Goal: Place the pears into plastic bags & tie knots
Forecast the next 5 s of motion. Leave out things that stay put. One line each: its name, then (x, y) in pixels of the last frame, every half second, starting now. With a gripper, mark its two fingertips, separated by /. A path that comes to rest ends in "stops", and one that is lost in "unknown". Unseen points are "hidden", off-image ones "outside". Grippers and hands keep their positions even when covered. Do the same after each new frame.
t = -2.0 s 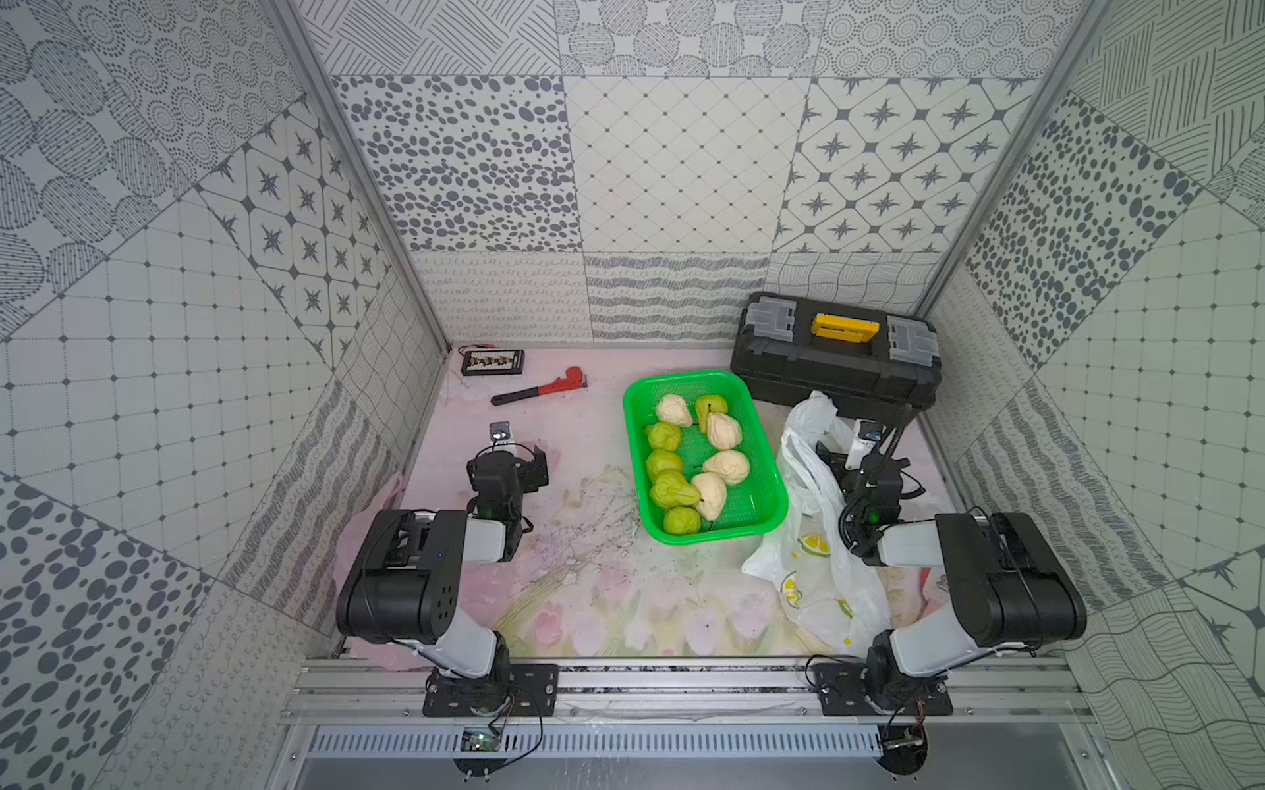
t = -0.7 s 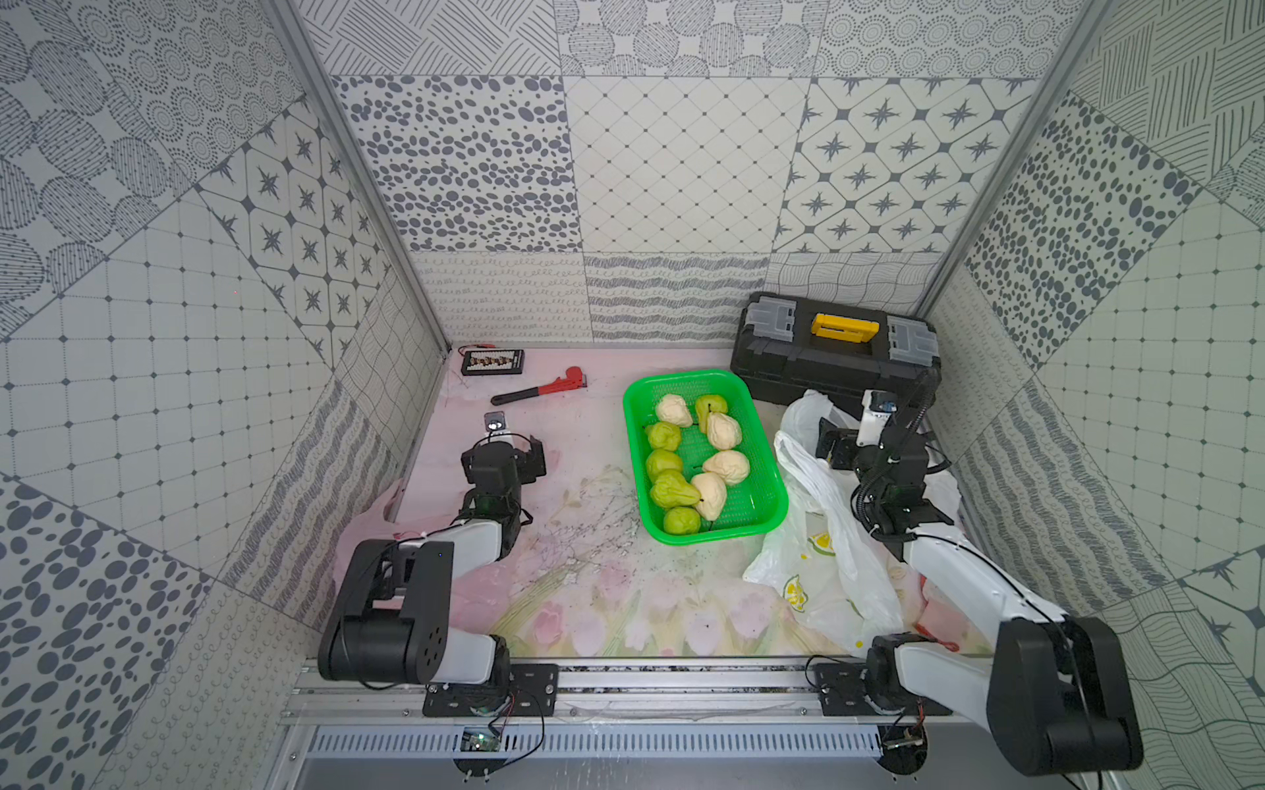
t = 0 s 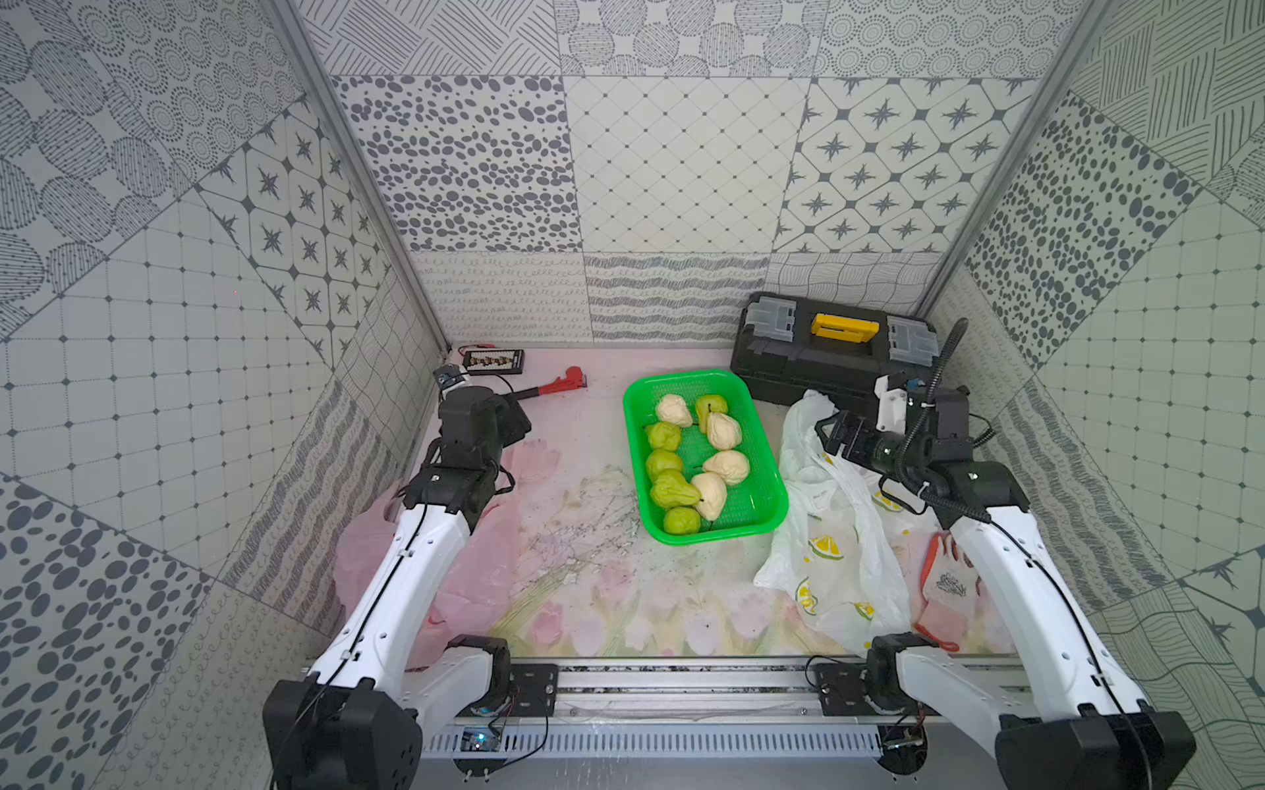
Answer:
white lemon-print plastic bag: (828, 525) (828, 525) (797, 502) (746, 462) (694, 423) (668, 429) (665, 444) (651, 432) (629, 401) (608, 407) (626, 419)
robot's left gripper: (472, 418)/(511, 400) (555, 455)/(602, 443) (602, 466)/(647, 462) (606, 444)/(652, 439) (604, 452)/(650, 445) (591, 420)/(629, 396) (593, 395)/(621, 371) (573, 355)/(573, 355) (548, 338)/(548, 338) (539, 334)/(539, 334) (552, 360)/(552, 360)
robot's right gripper: (818, 426)/(857, 442) (826, 482)/(862, 492) (841, 484)/(842, 484) (795, 376)/(795, 375) (702, 355)/(702, 355) (652, 375)/(652, 375) (641, 385)/(641, 385) (669, 397)/(669, 397) (681, 458)/(681, 458) (652, 462)/(655, 461) (685, 442)/(703, 443)

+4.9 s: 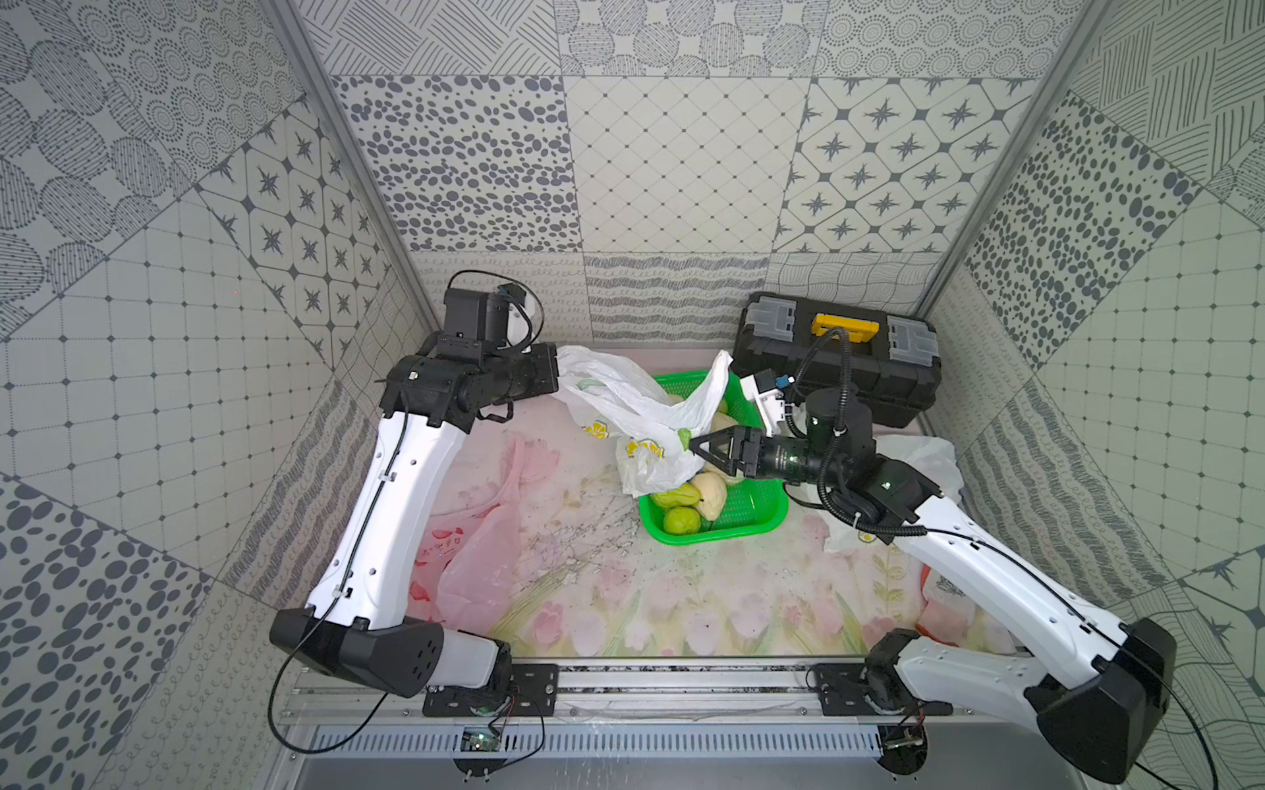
white lemon-print plastic bag: (638, 417) (582, 433) (601, 493) (599, 499) (602, 509) (603, 510) (604, 513) (601, 517) (590, 516) (579, 515) (592, 518)
green pear: (674, 490) (674, 490) hidden hidden (674, 490) (674, 490) (695, 467) (710, 441) (671, 461) (632, 482) hidden
robot's left gripper: (554, 366)/(555, 366) (549, 337)/(549, 337) (576, 396)/(576, 396) (573, 390)/(573, 390) (580, 406)/(580, 406) (583, 402)/(583, 402) (588, 404)/(588, 404) (614, 407)/(614, 407) (619, 414)/(619, 414) (647, 430)/(647, 430) (634, 423)/(634, 423)
robot's right gripper: (689, 446)/(706, 448) (596, 488)/(613, 481) (701, 461)/(719, 467) (728, 471)/(758, 482) (693, 469)/(728, 471) (650, 488)/(687, 474) (681, 468)/(701, 465) (673, 415)/(686, 420) (628, 469)/(642, 484) (605, 456)/(622, 474) (597, 455)/(630, 476)

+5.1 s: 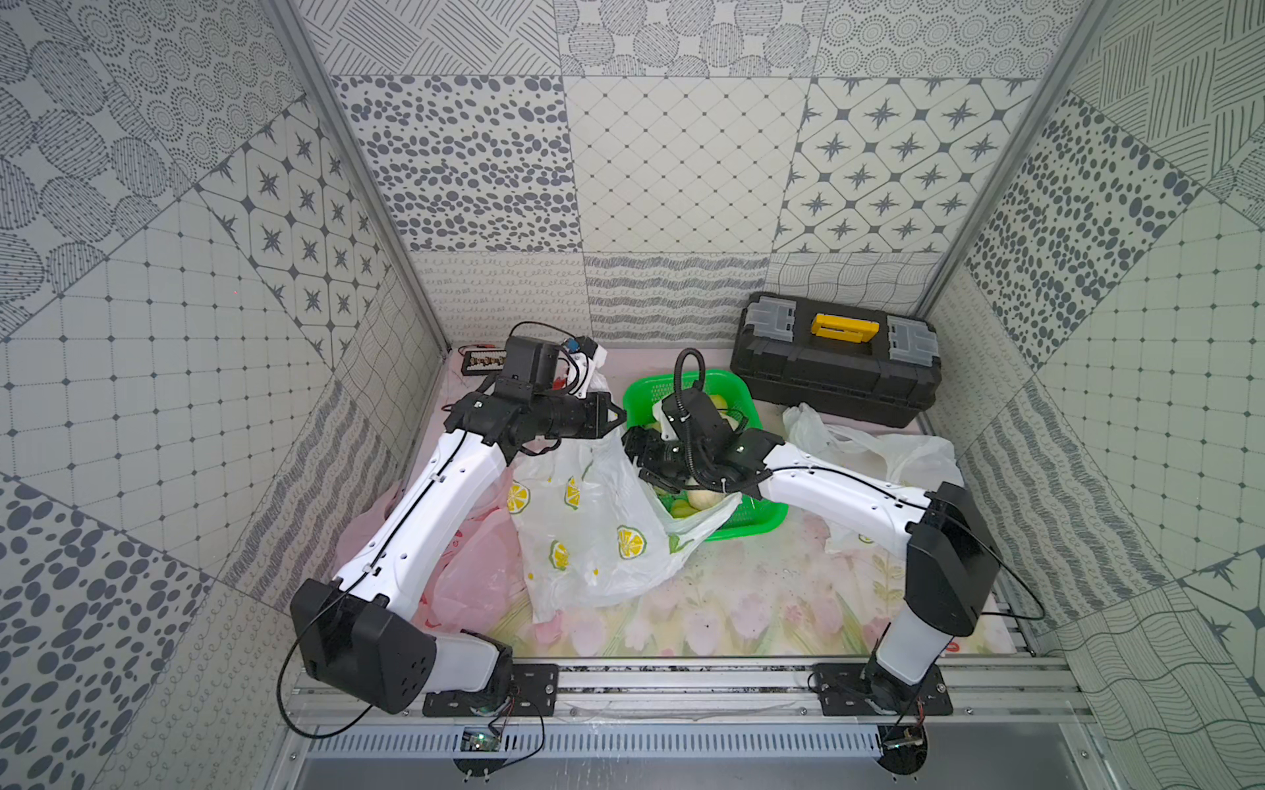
cream pear: (706, 492) (706, 492) (706, 497) (681, 489) (640, 470) hidden hidden hidden hidden hidden hidden
cream pear: hidden (727, 466) hidden hidden hidden hidden (727, 466) (723, 466) (707, 452) (670, 427) hidden
robot's left gripper: (626, 417)/(626, 417) (591, 409)/(591, 409) (603, 417)/(603, 417) (612, 420)/(612, 420) (626, 418)/(626, 418) (625, 421)/(625, 421) (613, 422)/(613, 422) (619, 430)/(619, 430) stops
robot's right gripper: (609, 452)/(640, 471) (719, 454)/(755, 468) (687, 491)/(729, 497) (708, 454)/(735, 458) (612, 458)/(632, 467) (600, 467)/(635, 477) (712, 435)/(750, 446) (711, 455)/(745, 483) (716, 449)/(737, 465) (641, 440)/(666, 440) (606, 482)/(642, 479)

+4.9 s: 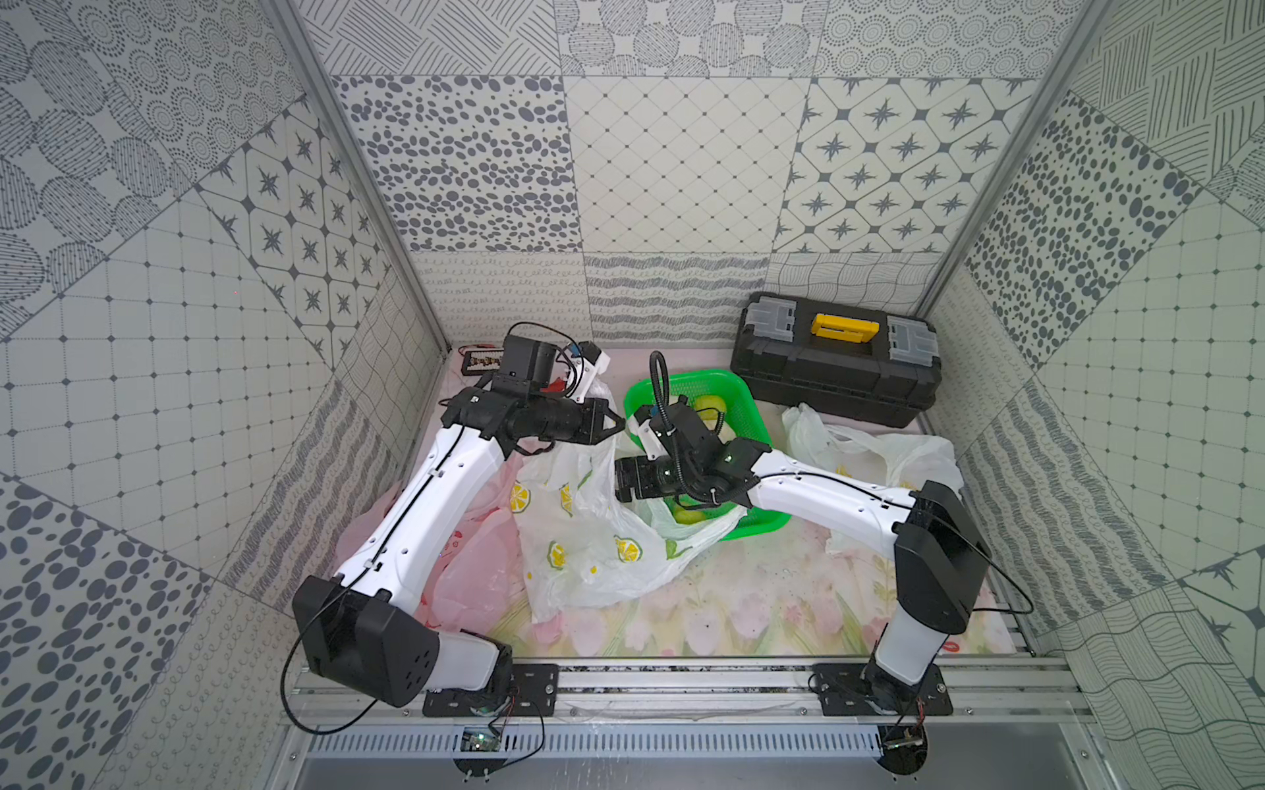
white lemon-print plastic bag: (597, 525) (597, 525) (605, 521) (613, 517) (620, 513) (624, 513) stops
robot's left gripper: (624, 425)/(624, 425) (623, 425)/(623, 425) (622, 424)/(622, 424) (595, 413)/(595, 413) (576, 432)/(576, 432) (597, 439)/(597, 439) (612, 440)/(614, 441) (614, 439)/(614, 439) (617, 440)/(617, 440) (619, 439)/(619, 439) (587, 444)/(609, 458)
robot's right gripper: (602, 484)/(637, 480) (716, 468)/(754, 484) (728, 514)/(739, 520) (687, 433)/(688, 434) (674, 406)/(675, 406) (672, 377)/(704, 372) (607, 420)/(640, 409) (595, 413)/(615, 407) (587, 403)/(602, 398) (578, 410)/(581, 410) (602, 387)/(602, 387)

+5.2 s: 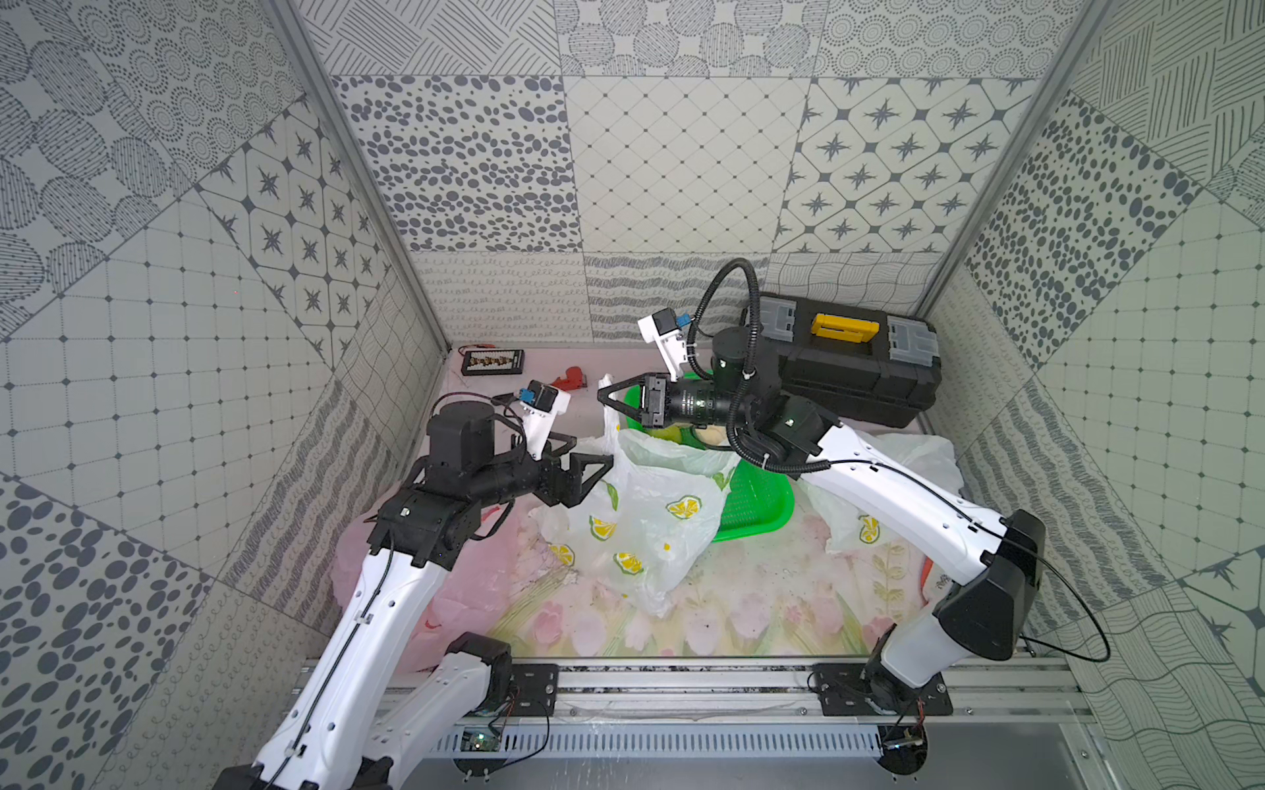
white lemon-print plastic bag: (636, 510) (635, 509) (633, 508) (631, 504) (617, 504) (605, 505) (597, 509) (598, 504) (618, 488) (639, 474) (670, 500)
green plastic basket: (708, 454) (708, 454) (708, 454) (708, 454) (706, 454) (699, 444) (676, 406) (670, 395) stops
cream pear: hidden hidden hidden (674, 411) (674, 411) (667, 402) (644, 371) (638, 359) stops
cream pear: (715, 436) (715, 436) (715, 436) (715, 436) (715, 436) (709, 426) (685, 390) (680, 377) stops
green pear: hidden hidden hidden hidden hidden (703, 399) (677, 365) (670, 355) stops
green pear: (664, 436) hidden hidden (664, 436) (663, 436) (656, 428) (632, 396) (627, 385) stops
green pear: hidden hidden hidden hidden hidden (690, 519) hidden hidden hidden hidden (656, 446)
robot's left gripper: (577, 441)/(610, 460) (590, 411)/(624, 437) (615, 407)/(627, 420) (618, 413)/(618, 413) (595, 412)/(595, 412) (583, 423)/(583, 423) (583, 431)/(583, 431) (582, 427)/(582, 427) (583, 426)/(583, 426) (576, 425)/(576, 425) (621, 438)/(621, 438)
robot's right gripper: (598, 395)/(599, 395) (591, 412)/(591, 412) (590, 413)/(590, 413) (671, 384)/(680, 391) (737, 521)/(743, 523) (734, 535)/(739, 536) (702, 477)/(708, 479) (709, 446)/(741, 462) (661, 435)/(680, 444) (700, 388)/(701, 388) (732, 408)/(754, 412)

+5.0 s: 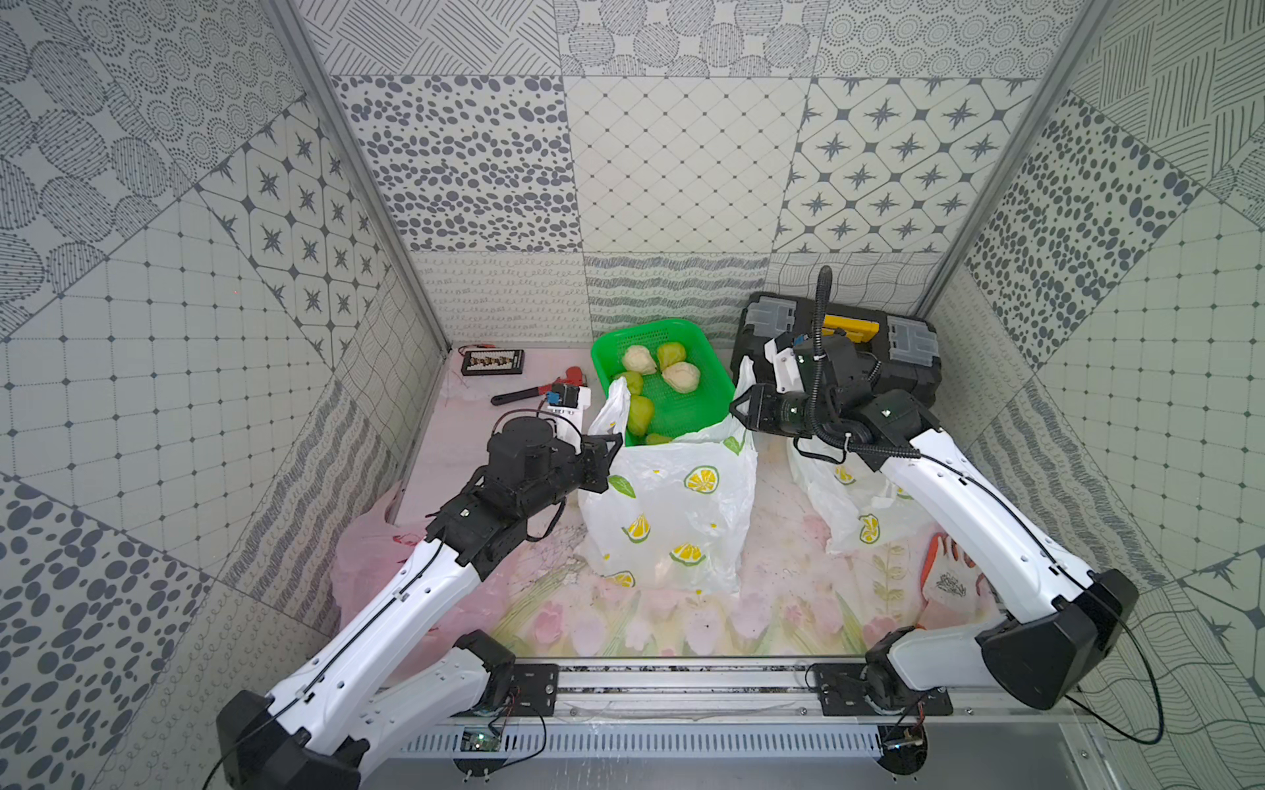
robot's left gripper: (620, 438)/(620, 438) (631, 428)/(631, 428) (639, 431)/(639, 431) (624, 431)/(646, 439) (597, 426)/(629, 448) (631, 425)/(648, 445) (651, 431)/(651, 431) (640, 426)/(640, 426) (636, 428)/(636, 428) (632, 432)/(632, 432) (661, 468)/(662, 468)
robot's right gripper: (730, 407)/(748, 411) (679, 379)/(723, 377) (615, 385)/(646, 383) (619, 373)/(619, 373) (613, 386)/(614, 386) (616, 392)/(616, 392) (620, 384)/(627, 384) (765, 418)/(789, 428) (739, 420)/(763, 428) (719, 432)/(720, 432) (676, 468)/(676, 468)

